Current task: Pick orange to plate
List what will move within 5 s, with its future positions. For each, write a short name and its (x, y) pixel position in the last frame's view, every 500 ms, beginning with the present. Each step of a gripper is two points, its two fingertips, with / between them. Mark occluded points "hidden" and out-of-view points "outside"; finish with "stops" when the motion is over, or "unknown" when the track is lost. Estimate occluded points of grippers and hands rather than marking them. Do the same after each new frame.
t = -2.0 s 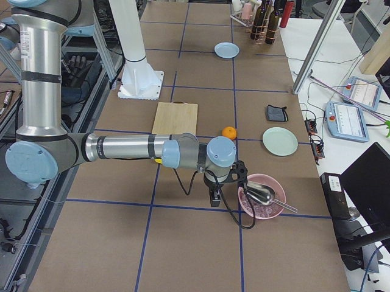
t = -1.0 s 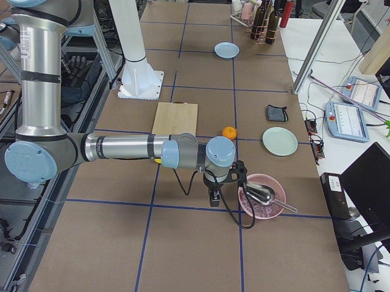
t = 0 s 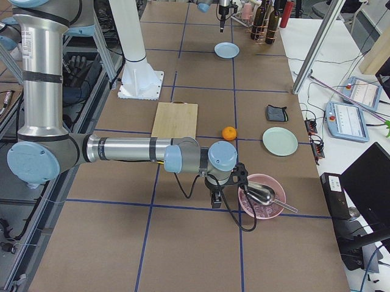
light blue plate: (227, 50) (227, 50) (227, 50) (225, 54) (223, 66) (221, 78) (218, 86) stops
robot's left gripper: (222, 29)/(220, 33) (221, 39)/(222, 43) (220, 44)/(220, 47) (222, 47)/(222, 47) (226, 57)/(226, 57) (219, 75)/(219, 75) (216, 79)/(216, 79) (216, 74)/(217, 76) (216, 72)/(216, 74) stops
robot's right gripper: (211, 181)/(214, 203) (211, 179)/(214, 200) (210, 179)/(214, 200) (210, 178)/(214, 199) (211, 176)/(214, 197) (211, 172)/(215, 192) (211, 170)/(216, 190) (215, 157)/(222, 174) (227, 129)/(230, 144) (232, 118)/(233, 132) (232, 124)/(233, 137)

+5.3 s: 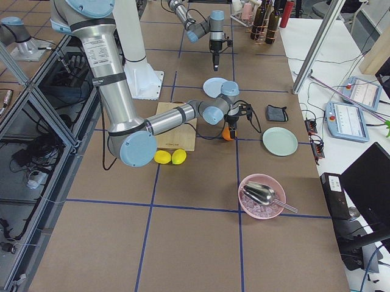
orange: (229, 133) (229, 133) (229, 133) (227, 123) (222, 101) (218, 82) (218, 83) (218, 85) (219, 86) (219, 86) hidden
robot's left gripper: (215, 70)/(216, 72) (214, 70)/(215, 71) (214, 69)/(215, 71) (214, 69)/(215, 70) (213, 63)/(214, 63) (214, 57)/(215, 58) stops
robot's right gripper: (232, 125)/(232, 138) (229, 126)/(230, 138) (227, 127)/(228, 139) (228, 126)/(229, 136) (228, 94)/(227, 104) (218, 78)/(216, 88) (218, 82)/(215, 91) (219, 82)/(216, 91) (219, 83)/(217, 92) (218, 79)/(216, 90) (217, 81)/(215, 93)

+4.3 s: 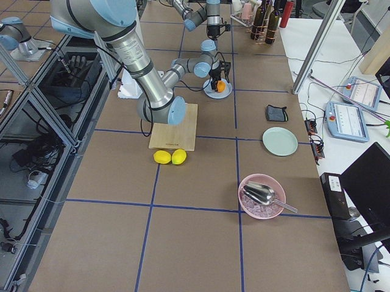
robot's left gripper: (214, 58)/(215, 58) (214, 58)/(215, 58) (217, 55)/(217, 56) (222, 43)/(222, 46) (228, 20)/(225, 23) outside/(225, 1) outside stops
robot's right gripper: (219, 81)/(216, 91) (217, 78)/(214, 89) (221, 96)/(221, 110) (231, 135)/(236, 151) (233, 166)/(240, 184) (230, 176)/(237, 196) (228, 178)/(234, 198) (227, 175)/(232, 196) (228, 173)/(232, 193) stops

